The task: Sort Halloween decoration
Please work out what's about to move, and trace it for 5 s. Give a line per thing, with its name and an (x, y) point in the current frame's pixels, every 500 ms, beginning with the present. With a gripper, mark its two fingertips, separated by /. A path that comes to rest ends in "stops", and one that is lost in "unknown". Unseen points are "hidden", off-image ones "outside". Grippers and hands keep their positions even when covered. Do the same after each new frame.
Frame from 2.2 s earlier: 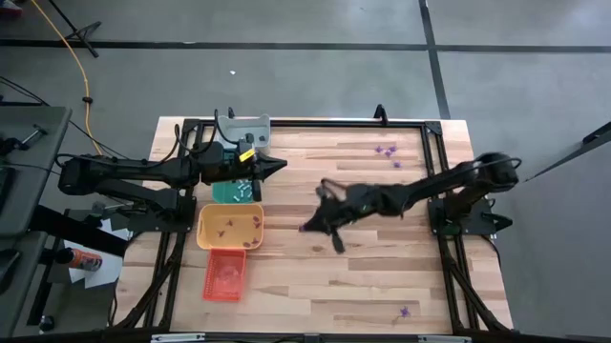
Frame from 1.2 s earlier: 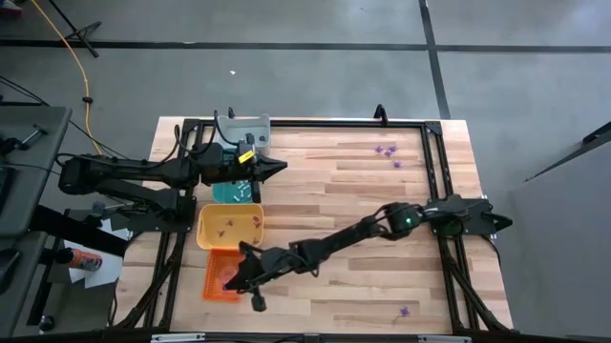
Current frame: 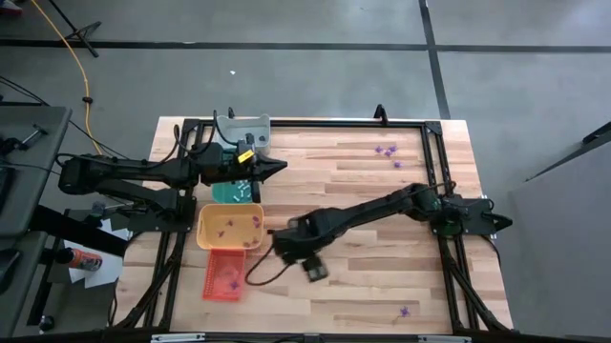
purple toy spider: (404, 312) (404, 312) hidden hidden hidden hidden (303, 204) (297, 197) (276, 217) (250, 244) (231, 266)
robot's left gripper: (287, 165)/(287, 165) (287, 164)/(287, 164) (286, 164)/(286, 164) (286, 162)/(286, 162) (286, 162)/(286, 162) (285, 160)/(285, 160) (286, 170)/(286, 170) (286, 183)/(286, 183) (280, 177)/(280, 177) stops
robot's right gripper: (304, 263)/(299, 249) (379, 281)/(374, 266) (405, 319)/(414, 311) (400, 313)/(413, 309) (404, 312)/(408, 310) (359, 270)/(360, 269) (304, 215)/(304, 214) (298, 197)/(298, 197) (290, 223)/(290, 223) (244, 257)/(244, 257) (235, 267)/(235, 265)

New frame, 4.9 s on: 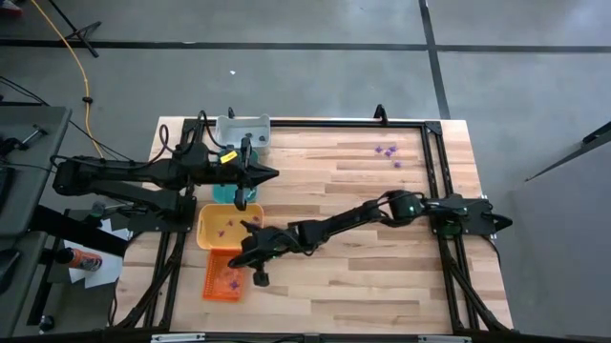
purple toy spider: (396, 165) (396, 165) (396, 165) (396, 165) hidden (396, 165) hidden (396, 165) (396, 165) (379, 160) (363, 156)
robot's left gripper: (278, 174)/(278, 174) (278, 174)/(278, 174) (259, 161)/(259, 161) (280, 169)/(280, 169) (309, 178)/(309, 178) (309, 176)/(309, 176) (299, 166)/(299, 166) (283, 154)/(283, 154) stops
robot's right gripper: (234, 263)/(234, 263) (238, 276)/(235, 260) (285, 256)/(281, 245) (330, 224)/(332, 218) (337, 181)/(337, 180) (337, 178)/(337, 178) (339, 166)/(339, 166) (396, 155)/(396, 155) (395, 157)/(402, 159) (397, 167)/(402, 170) (389, 169)/(389, 169)

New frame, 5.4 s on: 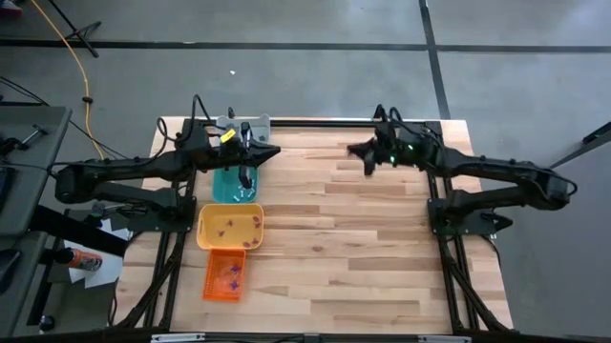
purple toy spider: (349, 152) (344, 162) (333, 182) (296, 228) (249, 259) (230, 269) (223, 267) stops
robot's left gripper: (280, 149)/(280, 149) (294, 164)/(294, 164) (295, 162)/(295, 162) (294, 156)/(294, 156) (294, 155)/(294, 155) (294, 155)/(294, 155) (294, 151)/(294, 151) (286, 145)/(286, 145) (285, 144)/(285, 144) (287, 158)/(287, 158) (288, 166)/(288, 166)
robot's right gripper: (348, 147)/(349, 147) (340, 161)/(340, 161) (335, 169)/(335, 169) (299, 230)/(299, 230) (244, 259)/(244, 259) (234, 272)/(232, 266) (242, 266)/(235, 249) (300, 238)/(291, 223) (358, 225)/(360, 211) (341, 189)/(342, 176) (324, 168)/(324, 167)

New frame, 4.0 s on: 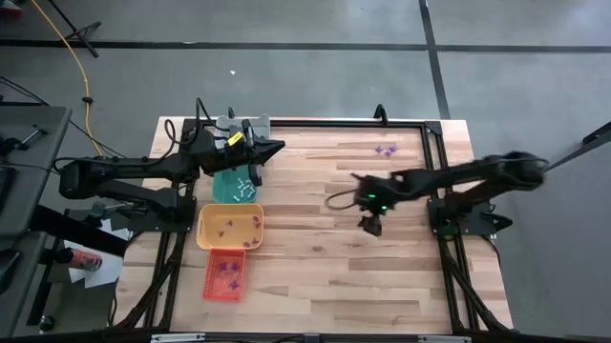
purple toy spider: (379, 150) (379, 150) (379, 150) hidden (379, 150) (379, 150) hidden hidden hidden (314, 171) (283, 206)
robot's left gripper: (285, 144)/(285, 144) (287, 158)/(287, 158) (288, 166)/(288, 166) (289, 170)/(289, 170) (289, 170)/(289, 170) (289, 170)/(289, 170) (289, 171)/(289, 171) (288, 172)/(288, 172) (289, 171)/(289, 171) (289, 170)/(289, 170) (287, 158)/(287, 158)
robot's right gripper: (358, 225)/(360, 211) (341, 189)/(342, 176) (324, 168)/(324, 167) (325, 154)/(326, 153) (368, 147)/(377, 145) (372, 152)/(383, 151) (378, 154)/(379, 154) (333, 158)/(333, 158) (317, 167)/(317, 167) (316, 173)/(316, 173) (288, 221)/(288, 221)

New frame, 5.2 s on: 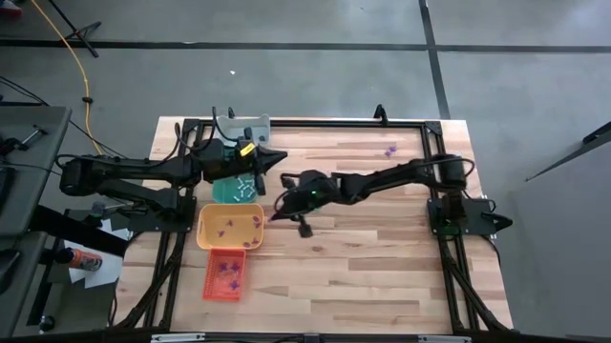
purple toy spider: (270, 220) (256, 235) (243, 250) (229, 265) stops
robot's left gripper: (287, 155)/(287, 155) (285, 152)/(285, 152) (285, 150)/(285, 150) (284, 148)/(284, 148) (276, 128)/(276, 128) (275, 124)/(275, 124) (273, 121)/(273, 121) (274, 121)/(274, 121) (276, 126)/(276, 126) (279, 131)/(279, 131) (279, 133)/(279, 133)
robot's right gripper: (273, 219)/(273, 219) (241, 249)/(241, 249) (234, 267)/(233, 264) (243, 261)/(237, 246) (303, 226)/(298, 214) (359, 206)/(364, 197) (383, 143)/(393, 147) (395, 139)/(404, 146) (394, 139)/(404, 145) (390, 145)/(398, 152) (391, 152)/(396, 156)

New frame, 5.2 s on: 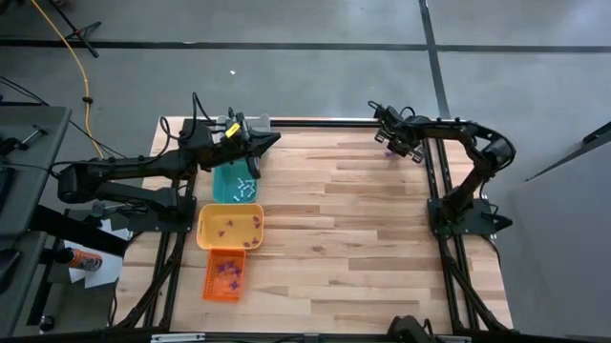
purple toy spider: hidden hidden (346, 163) (336, 170) (308, 215) (280, 261) (251, 278) (229, 275) (233, 269) stops
robot's left gripper: (280, 135)/(280, 135) (281, 137)/(281, 137) (290, 157)/(290, 157) (297, 168)/(297, 168) (294, 152)/(294, 152) (294, 148)/(294, 148) (294, 156)/(294, 156) (294, 156)/(294, 156) (294, 155)/(294, 155) (291, 139)/(291, 139) (293, 153)/(293, 153)
robot's right gripper: (395, 155)/(395, 155) (381, 112)/(381, 112) (347, 154)/(347, 154) (336, 165)/(336, 165) (327, 190)/(327, 190) (295, 257)/(295, 257) (235, 273)/(235, 273) (226, 278)/(225, 273) (241, 270)/(236, 259) (324, 228)/(324, 228) (353, 206)/(353, 206)

